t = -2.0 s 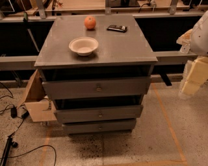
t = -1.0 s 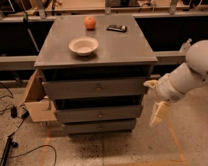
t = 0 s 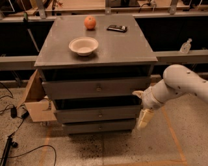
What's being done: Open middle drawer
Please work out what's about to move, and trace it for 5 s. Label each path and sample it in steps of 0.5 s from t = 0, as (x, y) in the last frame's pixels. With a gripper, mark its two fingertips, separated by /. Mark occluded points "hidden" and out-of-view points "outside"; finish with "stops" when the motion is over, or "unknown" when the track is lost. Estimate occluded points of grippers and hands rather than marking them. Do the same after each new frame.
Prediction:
gray wooden drawer with knob: (99, 110) (99, 110) (99, 110) (99, 110) (99, 110) (99, 110) (99, 110) (99, 112) (99, 114) stops
robot gripper: (133, 93)/(139, 128) (132, 94)/(134, 126) (131, 98)/(131, 126) (127, 99)/(130, 127) (125, 100)/(129, 128) (124, 101)/(128, 127) (124, 104)/(125, 124) (125, 107)/(125, 122) (125, 110)/(125, 117) (125, 111)/(125, 117) (125, 112)/(125, 118)

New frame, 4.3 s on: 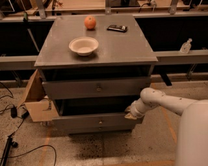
robot gripper: (125, 110)/(125, 117) (125, 111)/(125, 118) (125, 112)/(126, 124) (125, 112)/(126, 132) (125, 112)/(127, 140) (127, 113)/(128, 140) (128, 116)/(128, 132) (133, 115)/(133, 119) (134, 111)/(134, 112) (130, 106)/(130, 108) (128, 105)/(128, 107)

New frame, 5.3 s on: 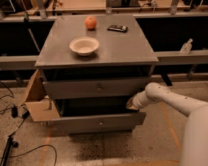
gray wooden drawer with knob: (99, 115) (99, 115) (99, 116) (99, 118) (99, 121) (100, 124) (100, 125) (100, 127) stops
robot gripper: (126, 106)/(127, 108) (123, 108)/(123, 110) (121, 110)/(122, 112) (121, 113)/(121, 115) (120, 117)/(120, 119) (120, 125)/(120, 127) (120, 126)/(120, 129) (120, 131)/(120, 134) (121, 132)/(122, 135) (123, 131)/(123, 133) (125, 125)/(125, 128)

